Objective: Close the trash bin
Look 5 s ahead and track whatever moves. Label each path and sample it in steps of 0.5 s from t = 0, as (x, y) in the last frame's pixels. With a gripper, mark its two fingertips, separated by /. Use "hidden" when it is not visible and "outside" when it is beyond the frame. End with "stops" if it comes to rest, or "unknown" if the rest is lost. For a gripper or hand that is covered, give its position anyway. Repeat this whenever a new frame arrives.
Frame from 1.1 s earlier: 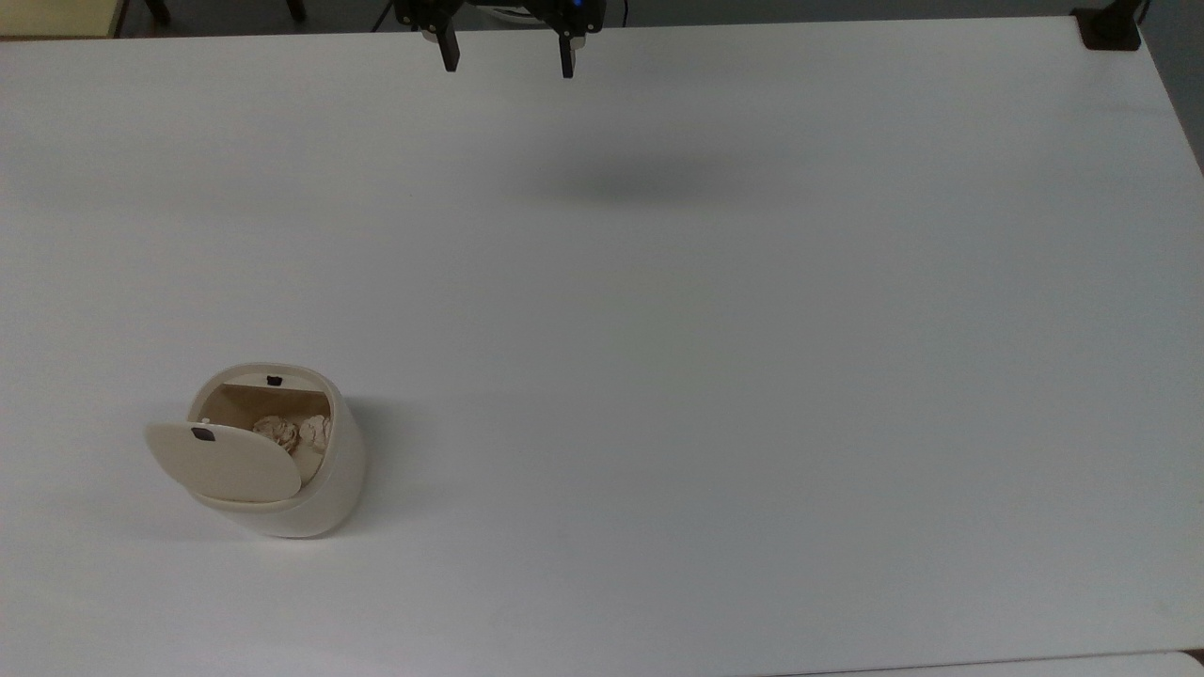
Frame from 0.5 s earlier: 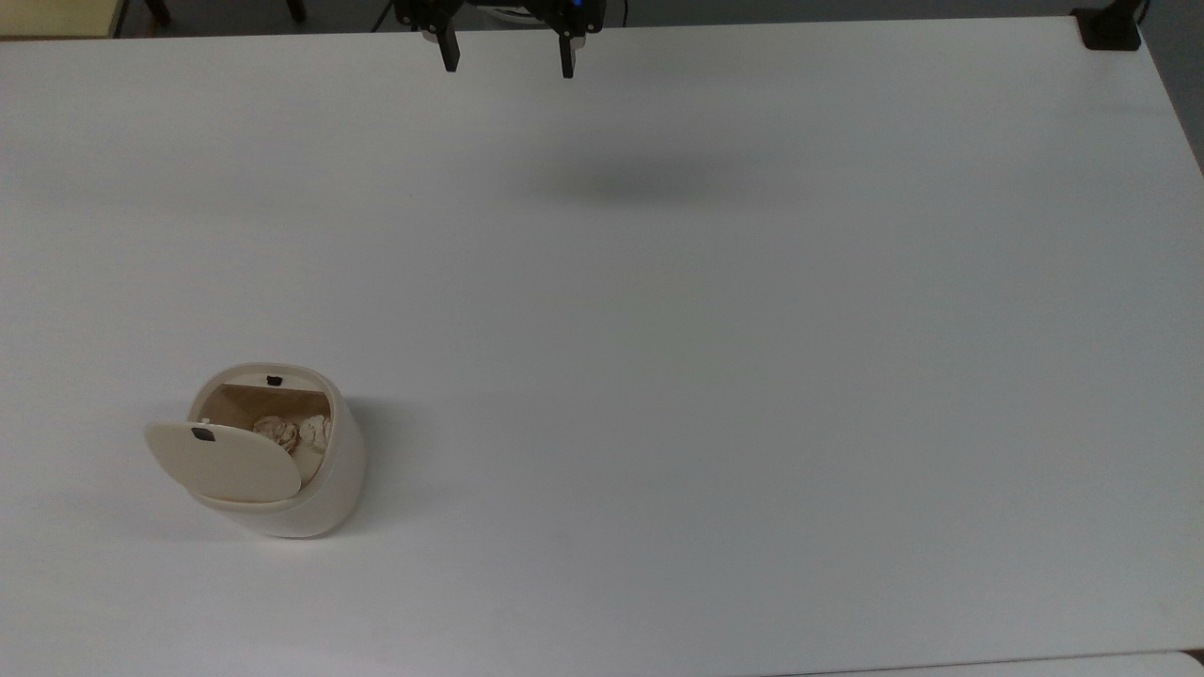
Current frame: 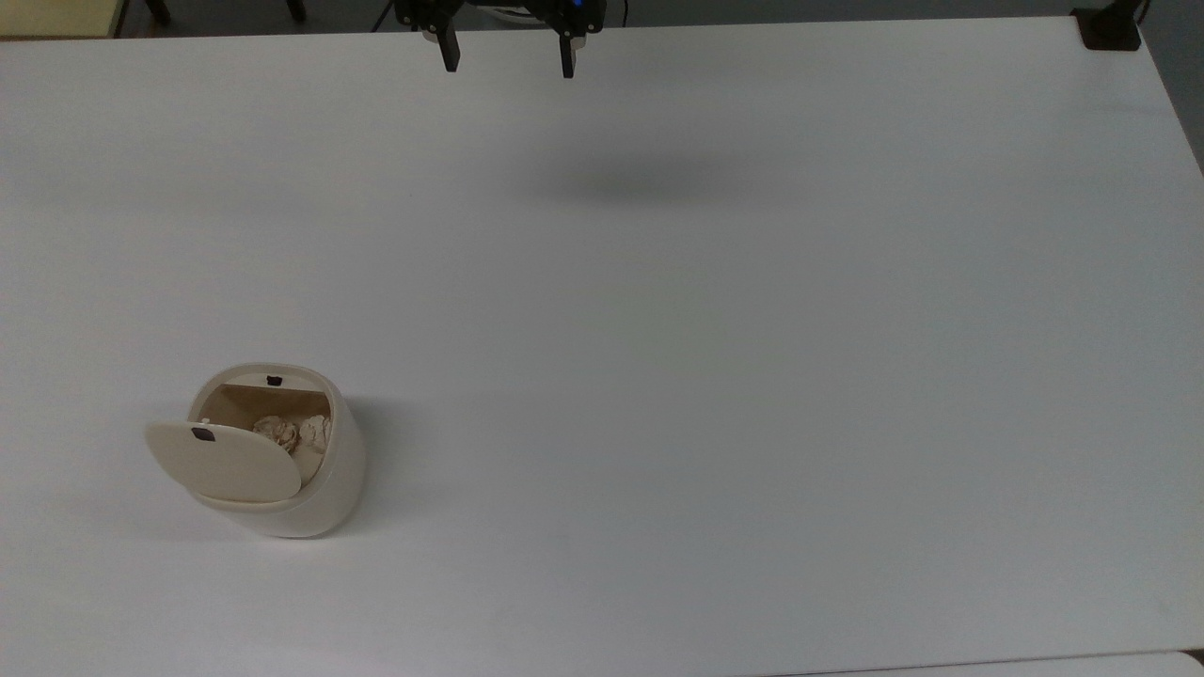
beige hinged bin lid: (226, 461) (226, 461) (226, 461) (226, 461) (226, 461) (226, 461) (226, 461) (226, 461) (226, 459) (231, 451) (260, 436)
gripper: (458, 68)/(563, 73) (448, 67)/(553, 73) (411, 111)/(509, 126) (342, 205)/(368, 221) (251, 293)/(251, 293) (195, 396)/(195, 396) (209, 443)/(209, 444) (213, 461)/(213, 461) (212, 452)/(212, 453) (232, 431)/(233, 431) (257, 421)/(257, 421)

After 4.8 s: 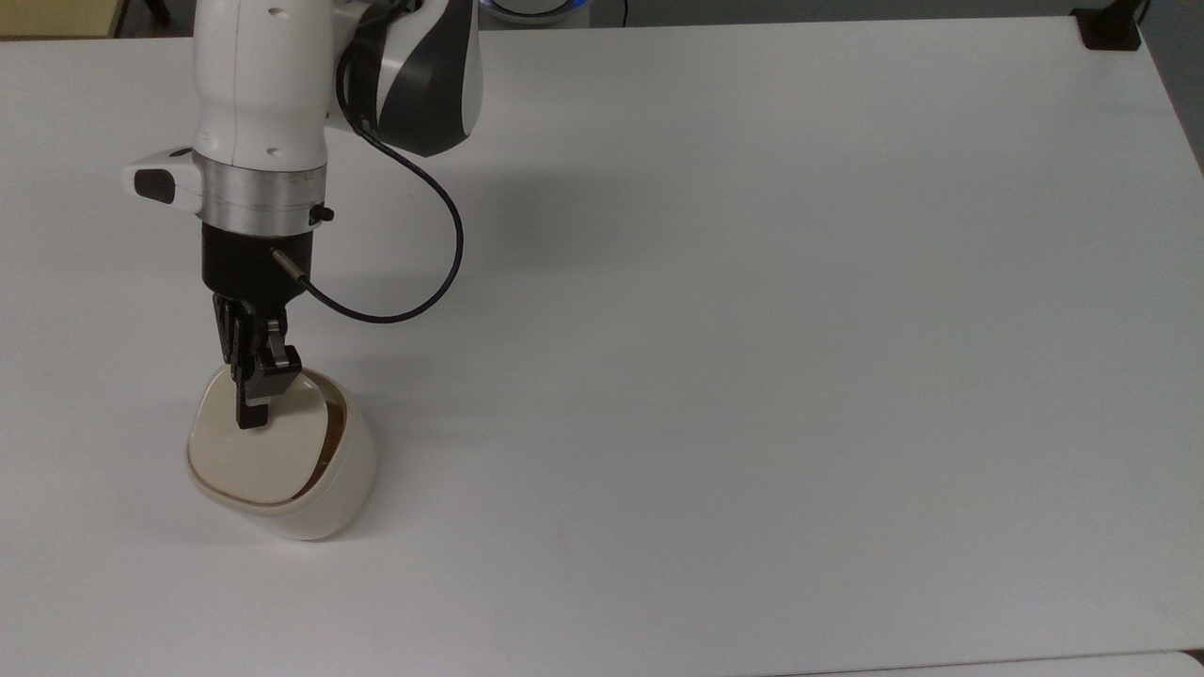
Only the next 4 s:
gripper: (254, 424)/(254, 424) (271, 406)/(272, 407) (312, 397)/(313, 397) (313, 396)/(313, 396) (312, 395)/(313, 395) (328, 309)/(332, 312) (388, 130)/(441, 164) (426, 43)/(520, 78) (424, 60)/(532, 71)

